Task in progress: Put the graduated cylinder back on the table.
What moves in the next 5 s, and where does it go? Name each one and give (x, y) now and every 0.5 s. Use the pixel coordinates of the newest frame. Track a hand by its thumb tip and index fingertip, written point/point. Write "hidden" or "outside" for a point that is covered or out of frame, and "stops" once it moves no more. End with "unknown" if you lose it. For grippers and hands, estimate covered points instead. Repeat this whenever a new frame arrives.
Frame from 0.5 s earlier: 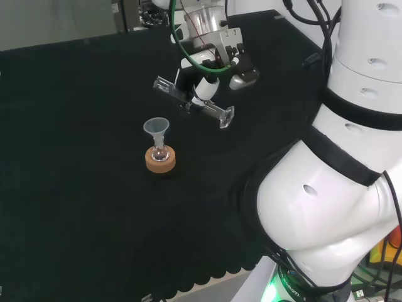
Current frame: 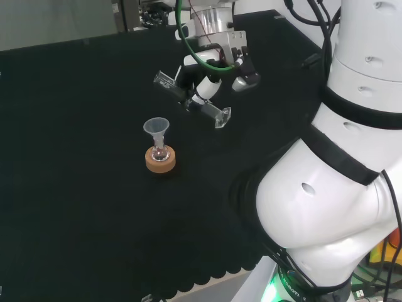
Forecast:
clear glass graduated cylinder: (192, 99) (186, 94) (180, 88) (176, 89) (173, 92) (173, 96) (174, 96) (175, 96) (177, 97) (178, 98) (179, 99)
white and black robot hand: (188, 106)/(178, 87) (182, 101)/(172, 84) (176, 97)/(166, 81) (173, 98)/(164, 82) (170, 101)/(161, 84) (169, 105)/(162, 89) (170, 105)/(164, 89) (170, 105)/(165, 89) (171, 105)/(166, 89) (173, 107)/(168, 91) (174, 108)/(170, 92)

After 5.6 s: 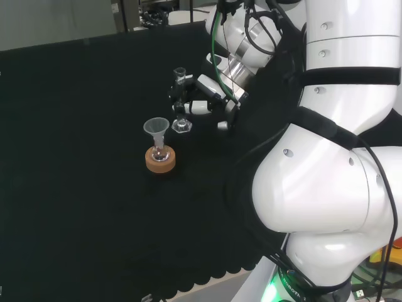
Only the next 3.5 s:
white and black robot hand: (175, 108)/(172, 94) (175, 106)/(170, 91) (175, 103)/(168, 89) (175, 103)/(168, 83) (179, 98)/(171, 72) (188, 87)/(180, 57) (198, 68)/(191, 36) (207, 48)/(201, 14)

